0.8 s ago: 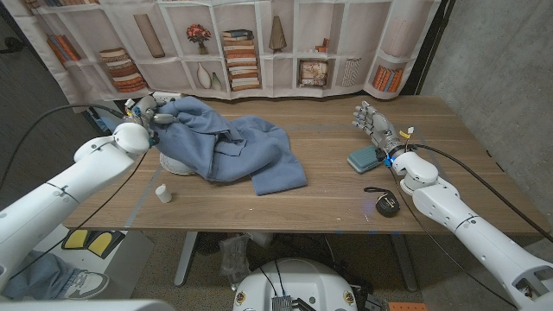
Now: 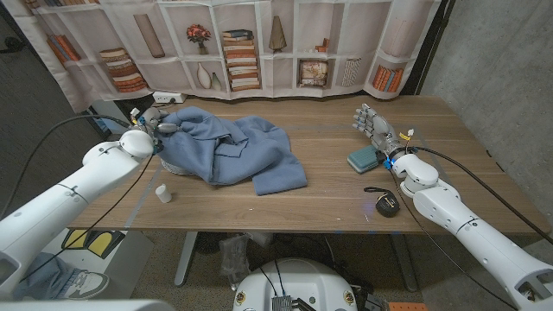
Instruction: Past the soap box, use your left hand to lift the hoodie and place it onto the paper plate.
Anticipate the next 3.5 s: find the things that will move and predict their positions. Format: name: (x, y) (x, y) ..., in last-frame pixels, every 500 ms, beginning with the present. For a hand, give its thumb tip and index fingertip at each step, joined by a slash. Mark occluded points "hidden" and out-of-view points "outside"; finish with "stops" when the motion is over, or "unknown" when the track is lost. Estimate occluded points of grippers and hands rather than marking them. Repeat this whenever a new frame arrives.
left robot hand: (178, 128)/(176, 116) (181, 129)/(178, 117) (182, 124)/(179, 113) (187, 122)/(181, 109) (192, 112)/(179, 105) (194, 108)/(178, 100) (193, 104)/(176, 95) (193, 98)/(175, 88)

